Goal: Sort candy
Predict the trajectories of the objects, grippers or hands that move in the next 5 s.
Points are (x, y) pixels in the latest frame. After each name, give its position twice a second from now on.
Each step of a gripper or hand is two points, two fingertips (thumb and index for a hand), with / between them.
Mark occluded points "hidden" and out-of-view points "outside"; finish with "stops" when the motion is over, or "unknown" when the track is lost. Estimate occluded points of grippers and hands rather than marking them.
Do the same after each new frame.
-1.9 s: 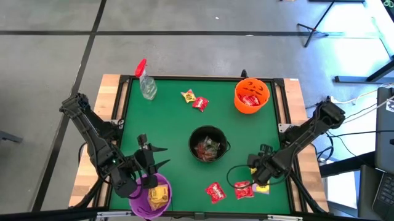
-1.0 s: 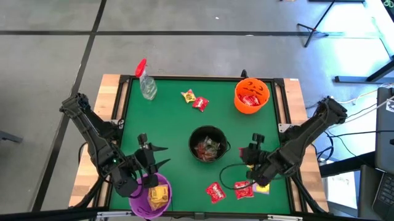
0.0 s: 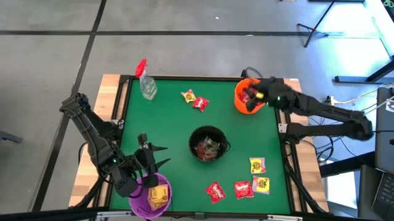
yellow candy packet: (257, 165) (257, 165) (257, 165) (257, 165) (257, 165) (257, 165) hidden hidden hidden (241, 156) (222, 146)
passer-by's hand: outside outside outside outside outside outside outside outside outside (356, 25)/(351, 29) (297, 37)/(289, 45)
robot's left gripper: (168, 150)/(170, 159) (168, 150)/(170, 159) (168, 150)/(170, 159) (168, 150)/(170, 159) (168, 148)/(171, 157) (169, 148)/(171, 157) (169, 148)/(171, 157) (169, 148)/(171, 157) (169, 148)/(171, 157) (171, 147)/(173, 156) (185, 150)/(188, 160)
robot's right gripper: (243, 89)/(247, 86) (253, 83)/(258, 80) (250, 83)/(255, 79) (255, 107)/(256, 102) (248, 143)/(247, 136) (255, 171)/(253, 164) (257, 170)/(255, 160) (259, 170)/(258, 161) (257, 161)/(257, 159) (243, 157)/(243, 156) (222, 147)/(223, 145)

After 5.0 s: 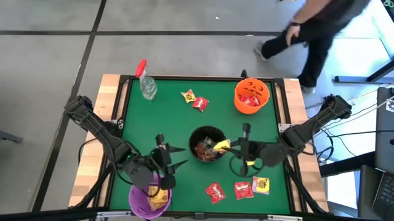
yellow candy packet: (222, 146) (211, 149) (201, 151) (201, 151) (200, 151) (198, 152) (181, 163) (154, 179) (148, 181) (148, 179) hidden
purple bucket: (150, 196) (150, 196) (150, 196) (150, 196) (150, 196) (150, 196) (150, 196) (150, 196) (150, 191) (149, 182) (149, 180)
robot's left gripper: (185, 150)/(188, 160) (199, 150)/(200, 159) (202, 149)/(203, 159) (200, 149)/(201, 156) (197, 148)/(199, 154) (197, 154)/(197, 154) (183, 164)/(183, 164) (146, 187)/(146, 187) (142, 181)/(142, 181) (142, 168)/(142, 168) (144, 169)/(145, 173)
robot's right gripper: (222, 147)/(223, 145) (205, 151)/(205, 149) (201, 154)/(201, 152) (201, 154)/(201, 152) (201, 154)/(201, 152) (201, 155)/(201, 152) (204, 160)/(203, 147) (206, 159)/(205, 147) (205, 159)/(205, 147) (205, 159)/(205, 147) (208, 153)/(208, 140)

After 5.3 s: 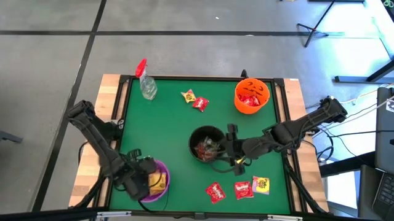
red candy packet: (244, 190) (244, 190) (244, 190) (244, 189) (243, 186) (243, 179) (243, 157) (244, 135) (246, 117) (248, 100) (248, 97)
robot's left gripper: (145, 171)/(146, 178) (165, 174)/(164, 182) (184, 179)/(183, 186) (188, 172)/(186, 180) (182, 164)/(181, 172) (182, 164)/(181, 172) (182, 164)/(181, 172) (182, 164)/(181, 172) (183, 161)/(182, 169) stops
robot's right gripper: (216, 158)/(214, 145) (238, 180)/(235, 169) (243, 196)/(240, 185) (242, 198)/(239, 188) (240, 191)/(239, 182) (243, 185)/(242, 182) (241, 174)/(241, 171) (243, 146)/(243, 143) (248, 105)/(250, 103) (251, 93)/(253, 92) (245, 95)/(250, 90)

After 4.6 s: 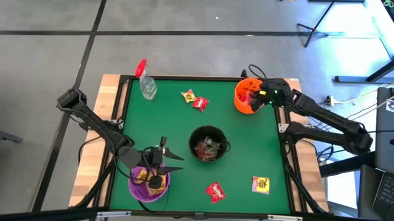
yellow candy packet: (261, 185) (261, 185) (261, 185) (261, 185) (261, 185) (258, 185) (251, 184) (217, 177) (198, 161) (196, 156) (195, 153)
robot's left gripper: (184, 161)/(183, 168) (183, 161)/(182, 169) (183, 161)/(182, 169) (183, 161)/(182, 168) (183, 161)/(182, 168) (183, 161)/(182, 168) (183, 160)/(182, 167) (184, 158)/(183, 166) (184, 158)/(183, 166) (190, 156)/(189, 168) (193, 147)/(194, 159)
robot's right gripper: (250, 95)/(253, 92) (244, 97)/(246, 92) (250, 138)/(249, 132) (254, 174)/(253, 167) (261, 186)/(261, 179) (259, 183)/(259, 178) (252, 182)/(252, 181) (217, 175)/(217, 174) (197, 159)/(197, 158) (196, 153)/(196, 151) (196, 150)/(196, 148)

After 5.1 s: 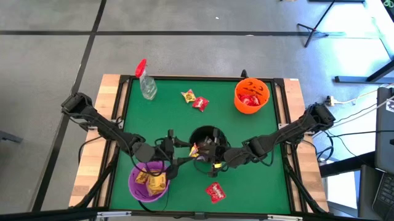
yellow candy packet: (195, 152) (194, 153) (193, 155) (187, 158) (174, 165) (162, 172) (154, 175) stops
robot's left gripper: (193, 146)/(194, 158) (193, 151)/(194, 157) (192, 150)/(193, 157) (192, 155)/(192, 155) (176, 158)/(176, 158) (154, 172)/(154, 172) (157, 170)/(157, 175) (168, 164)/(167, 171) (174, 157)/(175, 164) (177, 158)/(178, 164) (177, 158)/(178, 165)
robot's right gripper: (195, 151)/(196, 149) (193, 154)/(193, 152) (193, 154)/(193, 152) (192, 160)/(192, 156) (196, 166)/(195, 154) (201, 172)/(200, 160) (202, 171)/(201, 159) (203, 180)/(202, 168) (213, 202)/(210, 191) (216, 200)/(213, 190) (216, 195)/(215, 190)

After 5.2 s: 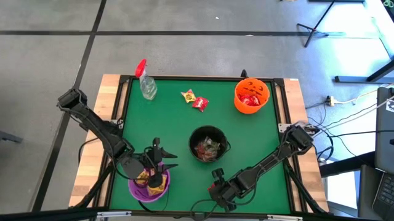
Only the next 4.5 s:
red candy packet: (216, 190) (216, 188) (218, 182) (220, 172) (222, 161) (237, 112) (252, 89) (251, 93) (249, 98) (249, 98)
robot's left gripper: (177, 158)/(178, 165) (177, 158)/(178, 165) (177, 158)/(178, 165) (178, 158)/(178, 165) (178, 158)/(178, 165) (178, 157)/(178, 164) (178, 157)/(178, 163) (178, 157)/(178, 163) (178, 150)/(179, 157) (186, 126)/(187, 132)
robot's right gripper: (216, 194)/(215, 191) (218, 192)/(217, 187) (217, 192)/(215, 187) (215, 189)/(213, 185) (222, 167)/(221, 163) (234, 115)/(236, 111) (250, 91)/(254, 89) (249, 92)/(252, 90) (245, 92)/(252, 89) (236, 88)/(240, 82)

